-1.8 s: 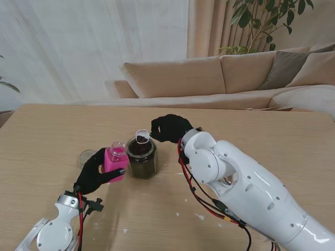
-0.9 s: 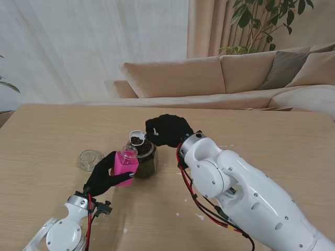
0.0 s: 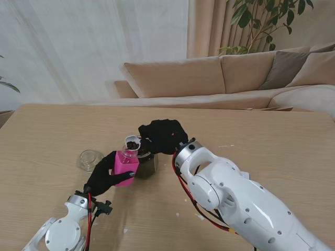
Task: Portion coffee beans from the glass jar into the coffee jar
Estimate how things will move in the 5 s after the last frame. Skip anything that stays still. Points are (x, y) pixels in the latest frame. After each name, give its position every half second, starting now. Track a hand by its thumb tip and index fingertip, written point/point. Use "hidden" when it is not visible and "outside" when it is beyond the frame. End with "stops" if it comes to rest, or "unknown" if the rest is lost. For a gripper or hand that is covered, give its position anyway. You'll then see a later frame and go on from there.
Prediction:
white plastic scoop: (146, 141) (144, 142) (144, 141) (146, 140) (143, 142) (143, 142) (143, 142) (144, 141) (145, 140) (148, 140) (158, 137)
right black-gloved robot hand: (141, 142)/(141, 135) (138, 144)/(135, 133) (138, 143)/(135, 132) (140, 143)/(137, 132) (138, 145)/(133, 134) (137, 145)/(133, 135) (137, 145)/(132, 135) (138, 144)/(133, 134) (139, 143)/(133, 132) (142, 142)/(137, 131) (153, 137)/(153, 130)

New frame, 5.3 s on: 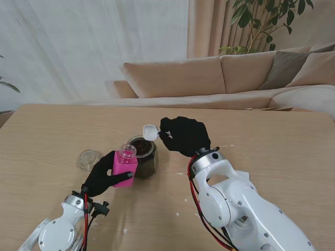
pink square jar: (125, 167) (121, 170) (119, 174) (119, 175) (119, 175) (120, 176) (120, 176) (122, 179) (126, 183) (129, 186) (131, 186)
white plastic scoop: (164, 135) (176, 160) (173, 192) (172, 200) (173, 198) (176, 196) stops
left black-gloved robot hand: (132, 175)/(116, 152) (127, 180)/(111, 155) (125, 184)/(110, 159) (126, 186)/(110, 160) (126, 186)/(110, 160) (126, 186)/(111, 160) (127, 186)/(111, 160) (128, 189)/(114, 162) (132, 194)/(120, 166) (135, 197)/(124, 168) (137, 197)/(126, 168)
right black-gloved robot hand: (159, 134)/(161, 129) (171, 160)/(174, 155) (168, 191)/(171, 187) (167, 200)/(169, 195) (168, 200)/(170, 193) (168, 200)/(171, 188) (175, 194)/(177, 176) (197, 184)/(199, 166) (224, 182)/(224, 164) (236, 186)/(233, 165) (236, 191)/(232, 164)

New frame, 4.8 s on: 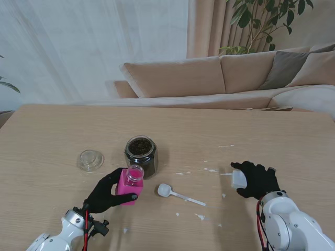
white square lid: (240, 179) (240, 179) (240, 178) (229, 170) (187, 158) (156, 162) (143, 171) (141, 176) (139, 177) stops
right black-gloved robot hand: (238, 190)/(231, 164) (235, 190)/(234, 165) (236, 187)/(237, 166) (226, 179)/(226, 158) (184, 170)/(181, 145) (156, 174)/(149, 148) (144, 183)/(134, 158) (142, 187)/(131, 161) (140, 188)/(129, 163) stops

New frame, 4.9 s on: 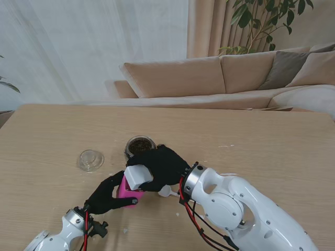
right black-gloved robot hand: (140, 187)/(128, 163) (139, 188)/(126, 165) (137, 190)/(126, 161) (139, 186)/(128, 159) (136, 187)/(133, 159) (145, 183)/(128, 157) (154, 179)/(123, 165) (152, 181)/(123, 166) (147, 185)/(123, 167) (147, 182)/(122, 167) (145, 182)/(121, 167)

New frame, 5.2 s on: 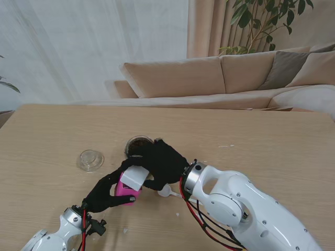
right black-gloved robot hand: (144, 183)/(121, 167) (136, 191)/(126, 160) (138, 191)/(124, 159) (137, 187)/(126, 164) (141, 182)/(123, 163) (146, 178)/(120, 162) (147, 177)/(119, 163) (146, 179)/(120, 166) (142, 183)/(119, 167) (136, 188)/(121, 165) (133, 189)/(124, 160)

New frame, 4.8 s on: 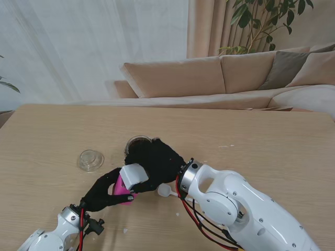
right black-gloved robot hand: (131, 190)/(126, 161) (136, 188)/(121, 158) (132, 186)/(126, 160) (128, 184)/(130, 158) (139, 182)/(124, 157) (146, 181)/(117, 165) (142, 186)/(121, 166) (134, 186)/(126, 158) (135, 183)/(123, 155) (150, 177)/(118, 166) (143, 184)/(121, 166)

